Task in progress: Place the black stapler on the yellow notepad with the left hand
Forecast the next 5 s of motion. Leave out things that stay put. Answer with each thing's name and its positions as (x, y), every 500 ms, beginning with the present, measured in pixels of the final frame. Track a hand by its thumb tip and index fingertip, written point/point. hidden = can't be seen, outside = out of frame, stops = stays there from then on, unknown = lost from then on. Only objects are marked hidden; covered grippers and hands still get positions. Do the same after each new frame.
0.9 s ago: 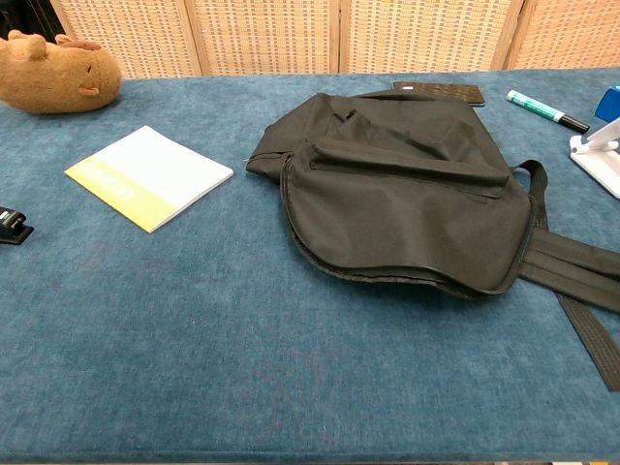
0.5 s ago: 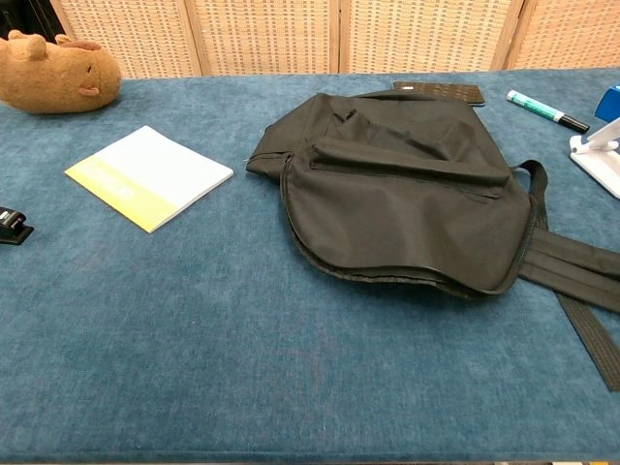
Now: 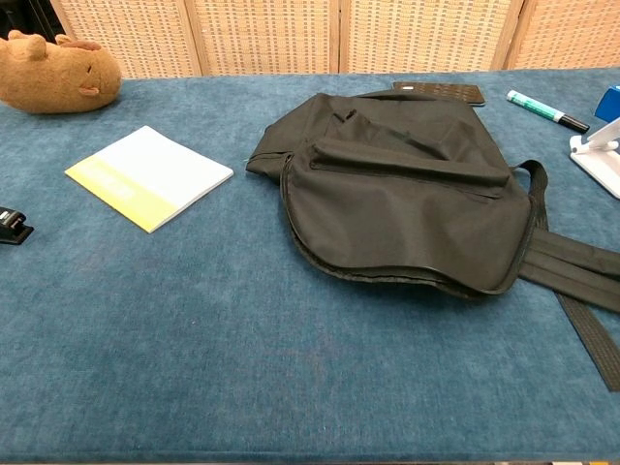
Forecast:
black stapler: (4, 224) (4, 224) (4, 224) (4, 224) (4, 224) (2, 232) (2, 215) (10, 185) (36, 156) (84, 157) (105, 162)
white and black robot hand: outside outside outside outside outside outside outside (0, 187)/(19, 160) (26, 160)/(46, 140) (76, 162)/(93, 145) (97, 167)/(115, 151)

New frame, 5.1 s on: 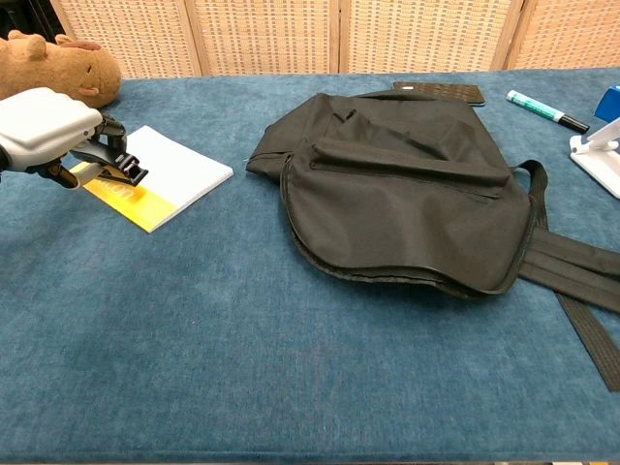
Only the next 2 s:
white and black robot hand: (100, 168)/(117, 152) (95, 163)/(137, 114) (80, 139)/(120, 72) outside outside

